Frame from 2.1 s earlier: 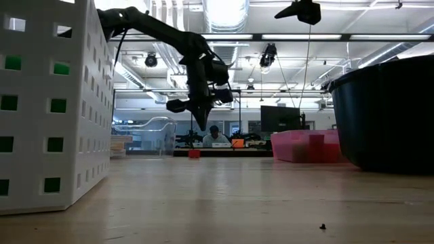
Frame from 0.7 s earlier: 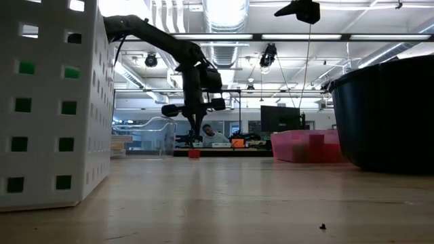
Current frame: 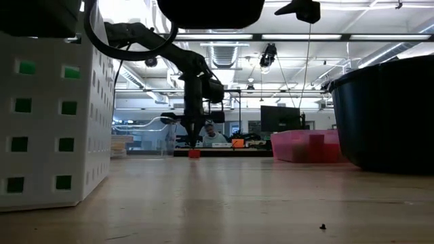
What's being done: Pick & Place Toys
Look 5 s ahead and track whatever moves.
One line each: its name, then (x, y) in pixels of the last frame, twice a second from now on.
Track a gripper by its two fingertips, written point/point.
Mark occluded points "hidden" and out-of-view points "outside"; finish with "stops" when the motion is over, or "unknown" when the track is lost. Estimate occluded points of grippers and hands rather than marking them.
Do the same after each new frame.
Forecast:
clear plastic bin: (139, 139) (139, 139) (139, 139) (139, 139) (139, 139) (140, 139) (142, 138) (146, 138) stops
left gripper: (192, 148)/(194, 148) (192, 148)/(194, 148) (193, 146)/(195, 146) (193, 145)/(196, 145) (193, 144)/(196, 144) (190, 149)/(192, 149) (190, 151)/(193, 151) (200, 145)/(202, 145) (198, 147)/(200, 147) stops

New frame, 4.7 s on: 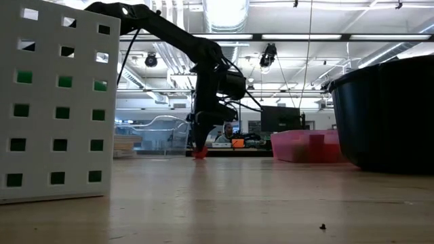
red toy block: (199, 153) (202, 154) (204, 154) (205, 155) (205, 155) (205, 155) (205, 155) (205, 155) (205, 156) (210, 156) (211, 157)
clear plastic bin: (150, 138) (145, 138) stops
left gripper: (198, 152)/(201, 152) (195, 146)/(198, 146) (193, 141)/(196, 141) (195, 140)/(198, 140) (201, 142)/(204, 142) (207, 143)/(209, 143) (208, 146)/(210, 146) (205, 150)/(208, 150) (206, 147)/(210, 147) (214, 139)/(218, 139) (210, 141)/(227, 140)

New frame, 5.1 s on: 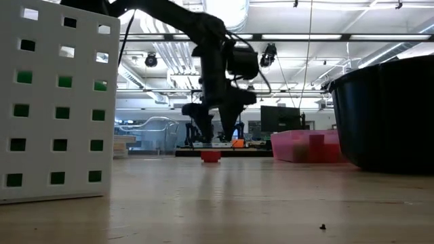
red toy block: (211, 157) (212, 157) (216, 154) (221, 120) (226, 49) hidden hidden hidden hidden hidden hidden
left gripper: (209, 142)/(229, 141) (204, 162)/(223, 161) (209, 159)/(222, 159) (214, 122)/(229, 121) (220, 53)/(233, 47) outside outside outside outside outside outside

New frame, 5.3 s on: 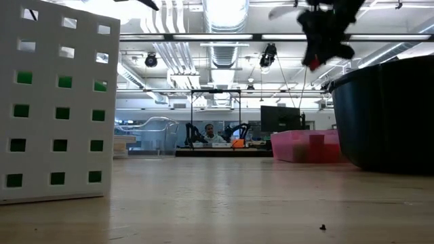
red toy block: (315, 63) (327, 121) (328, 131) (330, 138) (330, 139) (329, 149) stops
left gripper: (158, 10)/(155, 0) (149, 16)/(147, 14) (140, 20)/(139, 18) (140, 20)/(139, 19) (140, 20)/(139, 19) (140, 20)/(139, 19) (142, 18)/(141, 17) (144, 15)/(143, 14) outside (106, 14)/(109, 14) outside
right gripper: (304, 65)/(317, 66) (315, 125)/(330, 124) (317, 136)/(332, 135) (321, 141)/(335, 140) (321, 141)/(335, 140) (313, 138)/(339, 139) (310, 122)/(332, 127) (314, 87)/(324, 93) (319, 61)/(323, 63) outside outside

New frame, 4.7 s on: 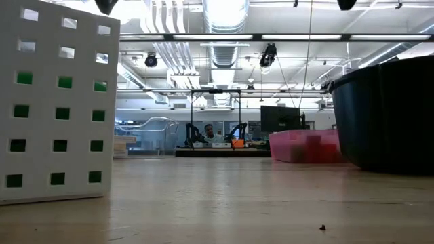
right gripper: outside outside outside outside outside outside outside (344, 26)/(346, 29) (337, 57)/(339, 60) (336, 69)/(338, 72) (336, 70)/(338, 73)

